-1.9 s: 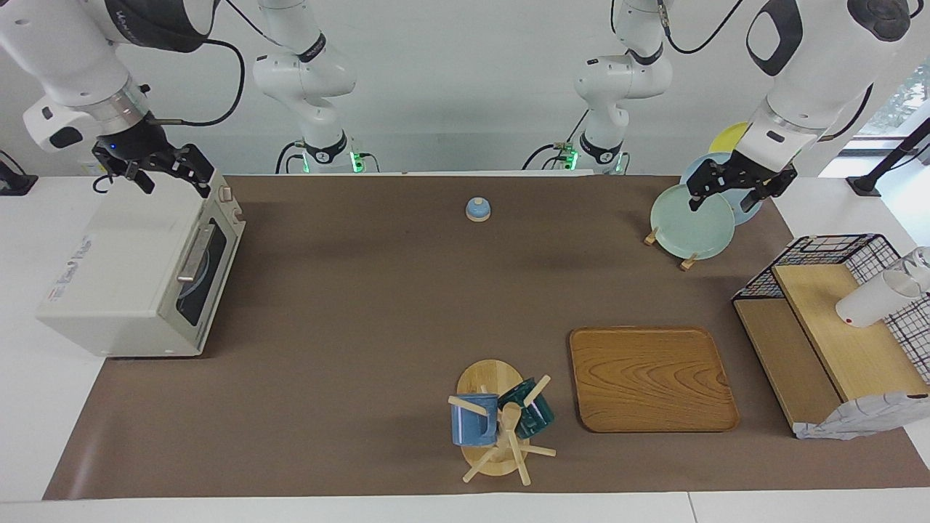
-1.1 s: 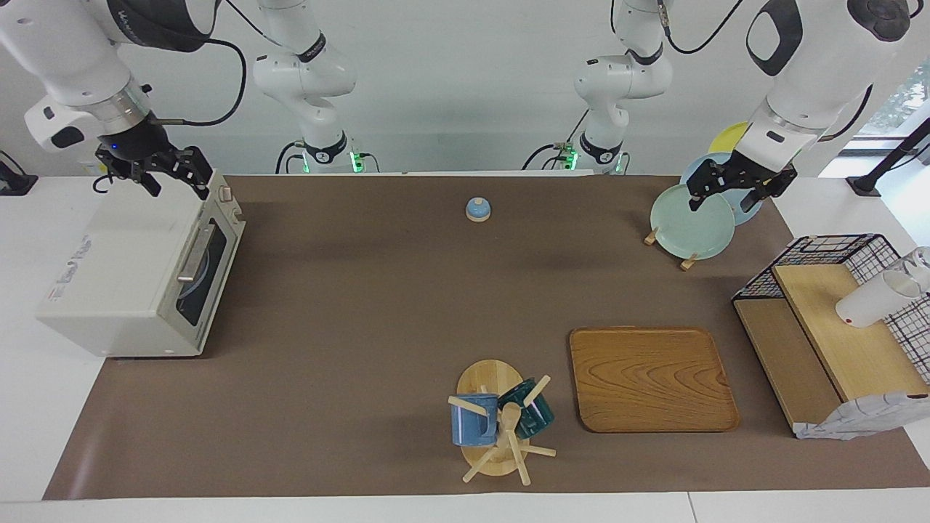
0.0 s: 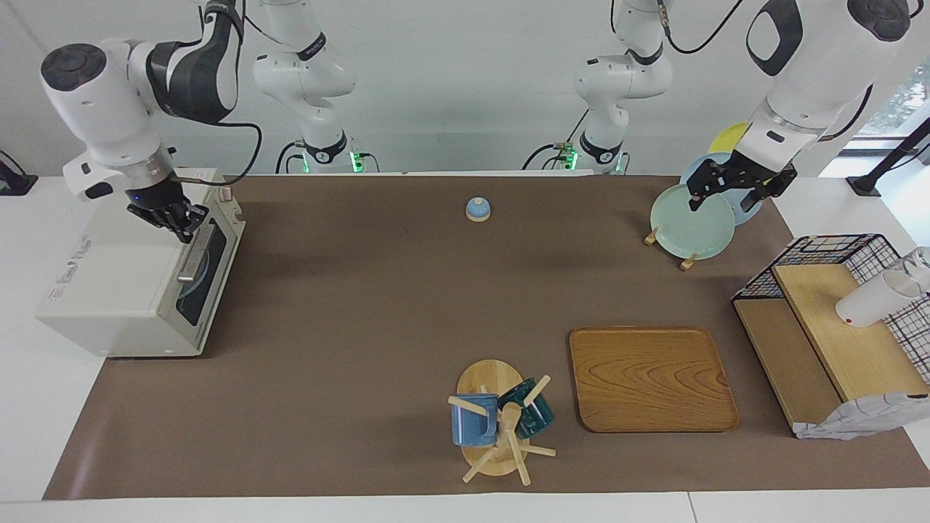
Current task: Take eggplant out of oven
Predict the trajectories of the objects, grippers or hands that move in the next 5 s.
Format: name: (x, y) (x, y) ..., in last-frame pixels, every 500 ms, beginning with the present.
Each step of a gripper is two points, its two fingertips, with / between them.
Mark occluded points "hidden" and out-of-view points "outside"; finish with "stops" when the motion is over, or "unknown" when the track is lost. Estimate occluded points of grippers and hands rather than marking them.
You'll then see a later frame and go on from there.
toaster oven door: (202, 278) (202, 278) (202, 278) (209, 278) (233, 282) (245, 288) (251, 293) stops
dark purple eggplant: hidden hidden hidden hidden (190, 264) (196, 264) (206, 267) stops
robot's right gripper: (188, 244)/(188, 244) (193, 250)/(194, 251) (200, 255)/(201, 255) (224, 262)/(225, 262) (268, 287)/(268, 287) (285, 302)/(286, 302) (288, 306)/(288, 306) (292, 303)/(292, 303) (248, 275)/(273, 280) (239, 275)/(262, 278) (249, 277)/(253, 278)

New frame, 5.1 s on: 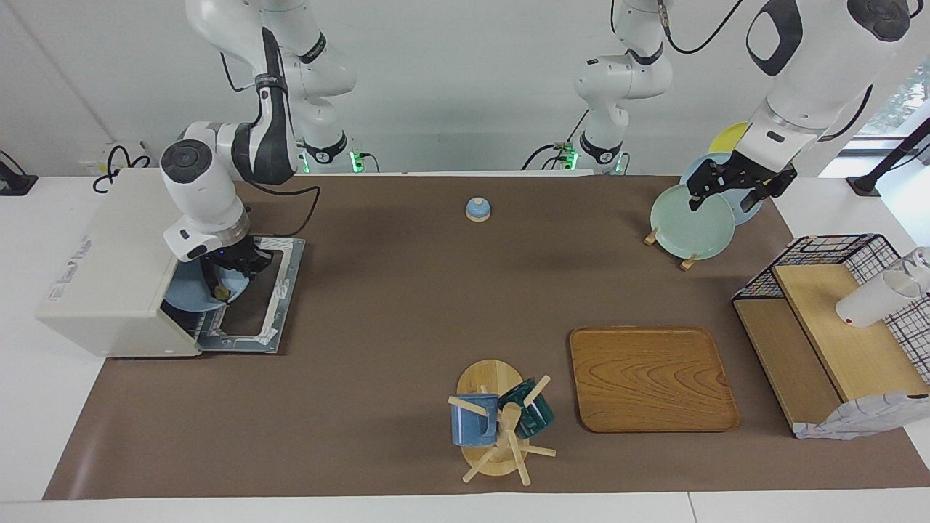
light blue plate: (205, 280) (242, 288) (387, 279) (466, 293) (468, 300) stops
dark purple eggplant: (211, 270) (244, 276) (385, 272) (461, 287) (454, 290) (465, 300) stops
robot's left gripper: (697, 207)/(744, 207) (697, 207)/(744, 207) (697, 207)/(744, 207) (697, 207)/(744, 207) (697, 207)/(744, 207) (697, 207)/(744, 207) (683, 206)/(731, 209) (591, 223)/(639, 232) (507, 264)/(548, 275) (471, 276)/(510, 288) (448, 278)/(484, 289)
robot's right gripper: (249, 277)/(250, 277) (300, 277)/(302, 277) (429, 281)/(430, 282) (509, 299)/(510, 299) (504, 310)/(509, 312) (462, 299)/(476, 304) (342, 306)/(343, 307) (318, 301)/(318, 301) (301, 297)/(302, 298) (292, 298)/(292, 299) (281, 290)/(281, 290)

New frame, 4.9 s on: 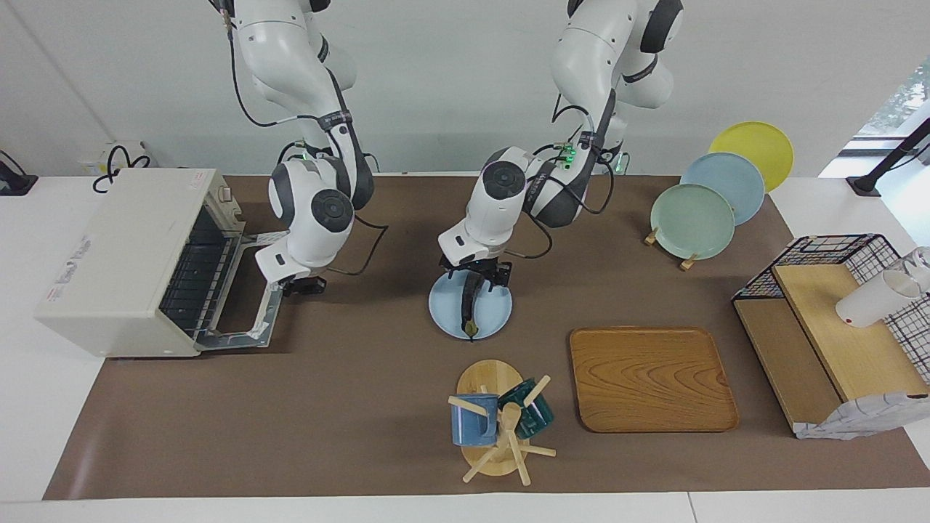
toaster oven door: (248, 291) (229, 283) (202, 278) stops
dark purple eggplant: (471, 301) (471, 301) (469, 301) (491, 309) (587, 330) (677, 365) (674, 397) (660, 400) (638, 404) stops
robot's left gripper: (451, 278)/(488, 290) (450, 279)/(486, 290) (457, 284)/(480, 290) (466, 289)/(483, 293) (563, 307)/(582, 307) (651, 337)/(669, 337) (652, 370)/(670, 371) (647, 368)/(684, 369) (687, 317)/(732, 317) (714, 221)/(762, 221) (699, 199)/(745, 199)
robot's right gripper: (284, 293)/(285, 293) (256, 275)/(257, 275) (197, 257)/(198, 257) (192, 243)/(196, 243) (205, 195)/(239, 200) (196, 199)/(246, 203) (191, 201)/(242, 205) (190, 199)/(242, 201) (184, 195)/(237, 198) (175, 191)/(228, 195) (173, 190)/(226, 194)

